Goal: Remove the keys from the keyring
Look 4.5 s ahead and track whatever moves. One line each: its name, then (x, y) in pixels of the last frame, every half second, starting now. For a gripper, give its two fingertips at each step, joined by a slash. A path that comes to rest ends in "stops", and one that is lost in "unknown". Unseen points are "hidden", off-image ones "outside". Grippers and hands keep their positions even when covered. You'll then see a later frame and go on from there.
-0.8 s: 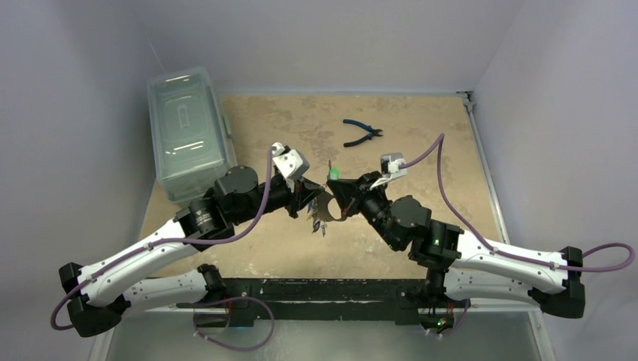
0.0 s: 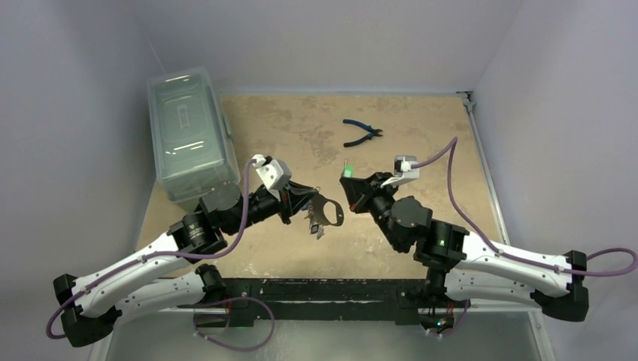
metal keyring plate with tagged keys: (323, 213) (307, 202) (300, 197) (292, 201) (295, 204) (297, 213) (303, 212) (312, 206) stops
key with green tag: (347, 170) (378, 174) (386, 193) (386, 200) stops
robot's left gripper: (317, 189)/(318, 190) (301, 180)/(302, 181) (289, 178)/(290, 179) (285, 182)/(286, 182) (282, 186)/(283, 187) (290, 192)/(291, 193) (300, 193)/(301, 194) (306, 182)/(311, 184) (292, 170)/(319, 183) (225, 162)/(259, 162)
robot's right gripper: (344, 176)/(344, 176) (375, 181)/(375, 181) (384, 197)/(385, 197) (385, 199)/(393, 203) (378, 190)/(398, 197) (360, 189)/(381, 182) (358, 189)/(379, 180) (360, 188)/(382, 179) (362, 190)/(384, 181) (382, 185)/(406, 178)

